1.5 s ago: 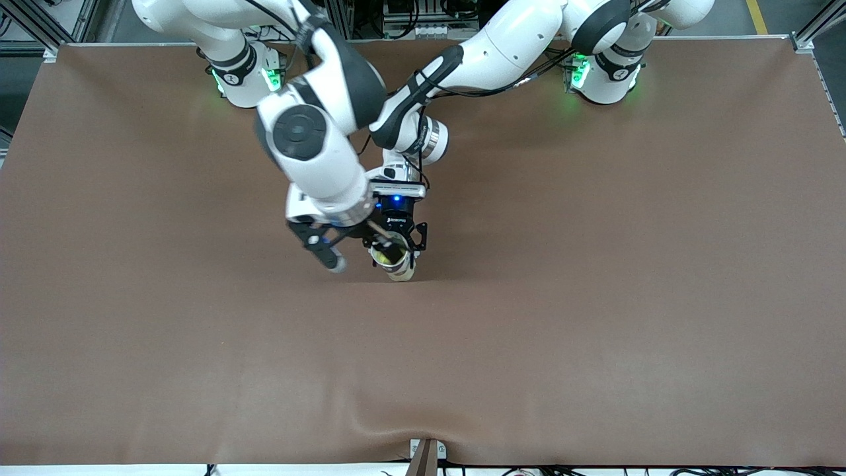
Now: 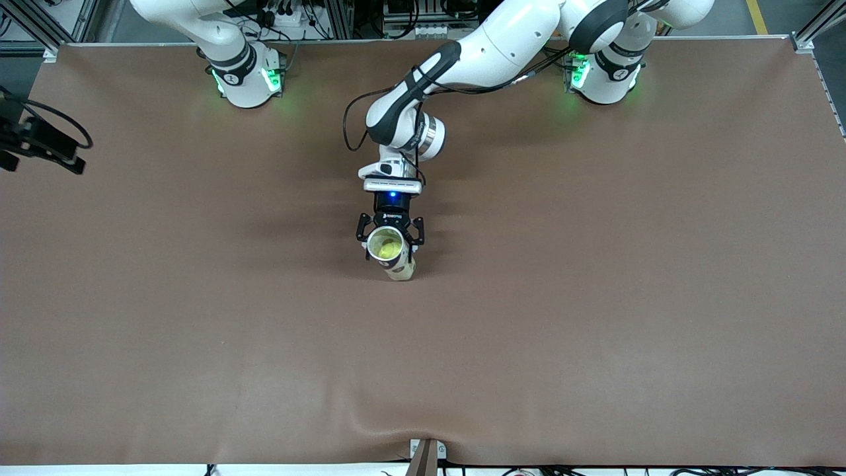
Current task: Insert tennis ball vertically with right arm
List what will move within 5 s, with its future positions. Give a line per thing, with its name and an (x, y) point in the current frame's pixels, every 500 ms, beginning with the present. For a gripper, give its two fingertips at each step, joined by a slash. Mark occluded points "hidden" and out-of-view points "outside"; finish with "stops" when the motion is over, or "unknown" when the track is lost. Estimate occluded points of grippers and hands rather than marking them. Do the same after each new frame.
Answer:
robot's left gripper: (369, 260)/(408, 263) (372, 263)/(410, 265) (376, 264)/(414, 266) (377, 262)/(415, 263) (376, 253)/(413, 253) (379, 249)/(415, 249) (375, 238)/(410, 236) (361, 220)/(398, 215) (347, 207)/(386, 201) (351, 223)/(392, 217) (382, 243)/(429, 240)
robot's right gripper: (19, 165)/(80, 168) (17, 154)/(78, 154) (40, 167)/(99, 164) (52, 165)/(108, 162) stops

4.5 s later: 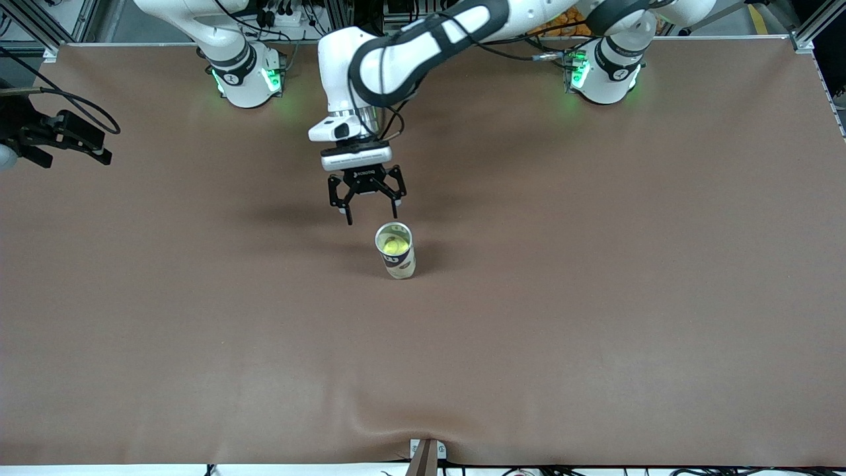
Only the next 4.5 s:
robot's left gripper: (351, 223)/(393, 217) (384, 244)/(431, 241) (472, 275)/(526, 277) (551, 279)/(608, 286) (619, 270)/(679, 284) (704, 253)/(767, 268) (745, 219)/(806, 228) (751, 171)/(813, 176) (763, 153)/(829, 158) (763, 154)/(828, 158)

